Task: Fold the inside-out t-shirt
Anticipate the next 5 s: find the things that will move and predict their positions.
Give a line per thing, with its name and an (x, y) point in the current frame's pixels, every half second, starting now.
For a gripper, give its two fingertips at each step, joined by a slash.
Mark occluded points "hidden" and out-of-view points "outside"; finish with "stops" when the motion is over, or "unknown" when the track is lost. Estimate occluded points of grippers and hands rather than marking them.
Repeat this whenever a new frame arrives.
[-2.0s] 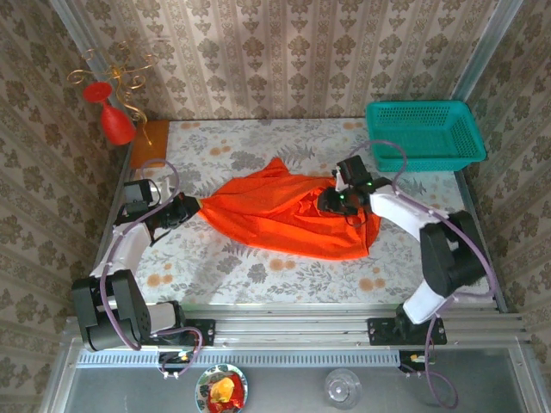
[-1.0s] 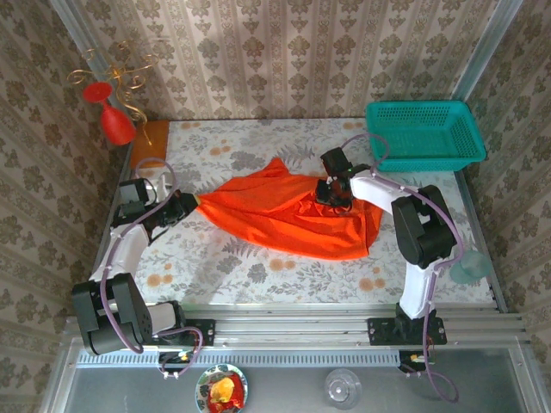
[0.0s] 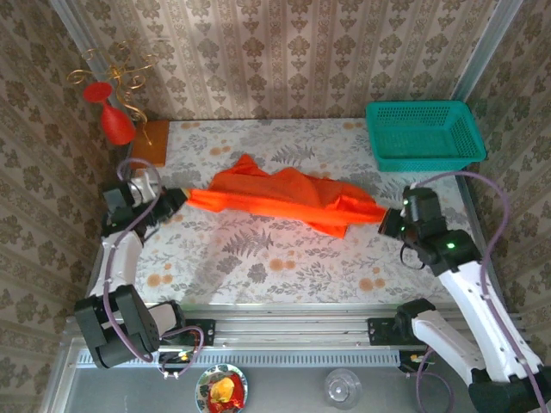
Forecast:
orange t-shirt: (284, 197) (283, 213) (283, 213) (283, 213) (283, 213) (282, 213) (282, 213) (282, 213) (282, 213) (282, 213) (270, 198)
robot's left gripper: (189, 193)/(189, 192) (202, 213)/(202, 213) (202, 212)/(203, 212) (202, 212)/(203, 212) (202, 212)/(202, 211) (202, 211)/(202, 211) (202, 211)/(202, 211) (202, 211)/(202, 211) (202, 211)/(202, 211) (202, 212)/(202, 212) (192, 194)/(192, 194)
robot's right gripper: (389, 216)/(390, 216) (347, 230)/(354, 231) (319, 261)/(329, 261) (319, 250)/(333, 251) (311, 249)/(323, 251) (311, 256)/(317, 256) (304, 271)/(314, 271) (308, 258)/(318, 253) (306, 263)/(315, 253) (314, 259)/(317, 254) (321, 223)/(322, 223)

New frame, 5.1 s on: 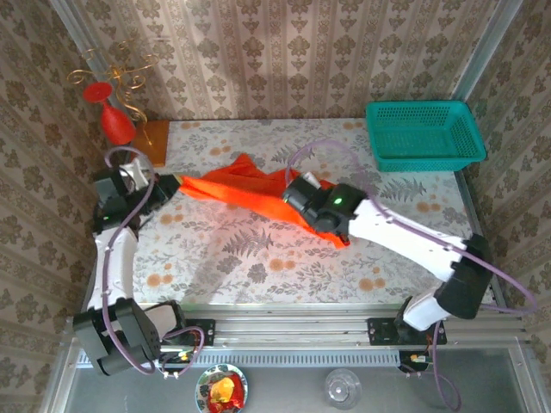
orange t-shirt: (267, 194) (256, 167) (250, 145) (263, 148) (275, 151) (286, 158) (281, 177) (276, 197) (285, 204) (291, 209) (285, 211)
robot's left gripper: (181, 180)/(181, 180) (196, 144)/(196, 144) (155, 71)/(156, 71) (145, 67)/(146, 67) (148, 91)/(148, 91) (140, 101)/(141, 102) (138, 92)/(138, 92) (172, 115)/(180, 112) (190, 138)/(201, 136) (223, 219)/(234, 217) (208, 230)/(217, 226)
robot's right gripper: (324, 205)/(325, 204) (401, 101)/(402, 101) (377, 118)/(378, 118) (401, 104)/(403, 103) (404, 99)/(405, 98) (441, 119)/(442, 119) (423, 87)/(424, 87) (334, 98)/(347, 94) (337, 142)/(354, 138) (331, 200)/(348, 202) (349, 196)/(369, 203)

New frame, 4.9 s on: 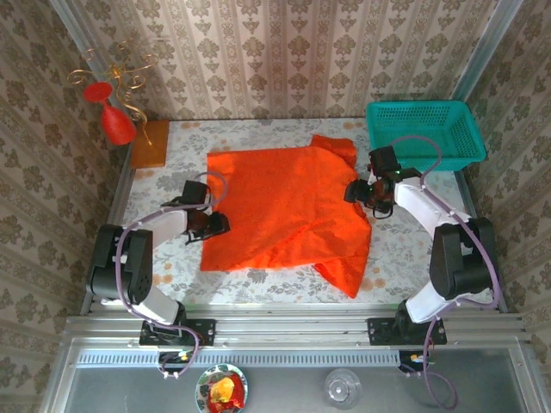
orange t-shirt: (289, 210) (270, 213) (269, 214) (268, 216) (268, 216) (268, 216) (268, 216) (268, 216) (272, 213) (276, 210) (272, 213)
robot's left gripper: (217, 232)/(226, 229) (197, 231)/(206, 226) (191, 234)/(200, 228) (193, 235)/(202, 229) (195, 235)/(204, 229) (192, 238)/(201, 232) (206, 240)/(213, 237) (205, 250)/(211, 248) (204, 250)/(210, 247) (205, 249)/(210, 246) (201, 237)/(210, 233)
robot's right gripper: (349, 199)/(370, 205) (337, 211)/(353, 218) (329, 213)/(347, 223) (338, 214)/(358, 223) (316, 189)/(334, 198) (326, 174)/(346, 182) (327, 154)/(341, 157) (329, 147)/(340, 150) (334, 145)/(334, 146) (341, 115)/(342, 115) (340, 131)/(353, 135)

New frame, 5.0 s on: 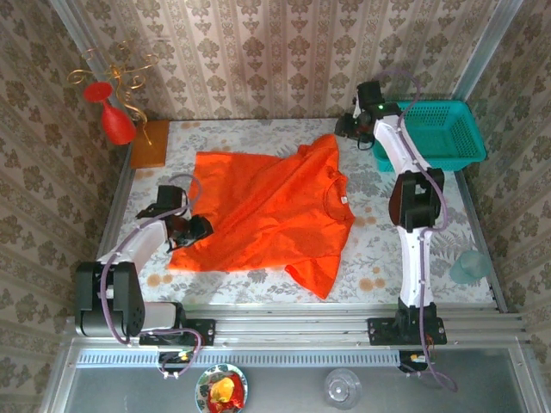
orange t-shirt: (272, 213) (272, 213) (275, 209) (278, 205) (280, 201) (280, 201) (283, 201) (288, 202) (288, 202) (288, 203) (288, 194)
robot's left gripper: (201, 237)/(210, 232) (200, 235)/(209, 230) (203, 230)/(211, 225) (202, 209)/(209, 204) (193, 201)/(201, 195) (190, 223)/(198, 218) (187, 245)/(195, 241) (187, 265)/(195, 259) (193, 269)/(201, 264) (195, 268)/(200, 266) (197, 235)/(198, 235)
robot's right gripper: (339, 132)/(353, 135) (310, 205)/(324, 210) (342, 217)/(355, 229) (347, 219)/(360, 228) (329, 286)/(341, 290) (326, 288)/(332, 291) (348, 265)/(349, 265) (364, 267)/(365, 267) (364, 267)/(365, 267) (364, 265)/(364, 265) (368, 239)/(368, 240)

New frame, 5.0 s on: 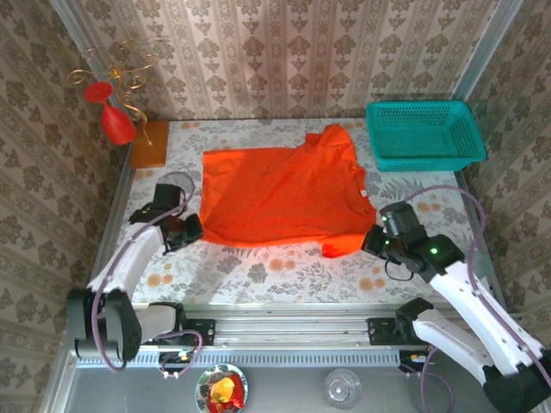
orange t-shirt: (288, 194) (312, 186) (297, 197) (276, 192) (278, 198) (279, 204) (279, 205) (279, 200) stops
robot's left gripper: (197, 236)/(198, 236) (180, 162)/(181, 162) (160, 116)/(161, 116) (179, 121)/(182, 120) (192, 146)/(203, 142) (218, 218)/(227, 215) (214, 222)/(224, 219) (207, 234)/(218, 230) (206, 239)/(216, 236) (195, 247)/(204, 243) (202, 243)/(211, 240)
robot's right gripper: (367, 240)/(368, 241) (440, 174)/(441, 174) (422, 97)/(423, 98) (352, 90)/(357, 91) (328, 122)/(345, 126) (309, 153)/(324, 161) (298, 137)/(311, 150) (295, 122)/(304, 134) (301, 121)/(311, 131) (332, 180)/(347, 188) (355, 259)/(368, 265)

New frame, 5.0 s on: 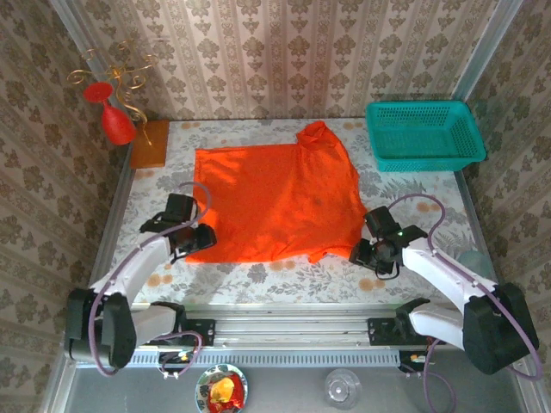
orange t-shirt: (280, 199) (280, 199) (272, 196) (270, 195) (270, 195) (277, 201) (298, 220) (298, 220) (294, 218) (285, 211) (276, 206)
robot's left gripper: (203, 243)/(212, 240) (246, 246)/(254, 245) (243, 239)/(252, 238) (234, 237)/(243, 235) (223, 238)/(232, 235) (218, 237)/(226, 234) (218, 241)/(227, 237) (245, 224)/(252, 222) (249, 217)/(255, 215) (232, 208)/(237, 205) (222, 208)/(228, 204)
robot's right gripper: (355, 260)/(368, 265) (347, 252)/(356, 256) (331, 203)/(331, 203) (329, 202)/(338, 205) (330, 212)/(340, 218) (343, 219)/(344, 219) (363, 256)/(365, 258) (363, 261)/(370, 265) (361, 260)/(364, 262) (357, 261)/(357, 261) (358, 276)/(366, 282)

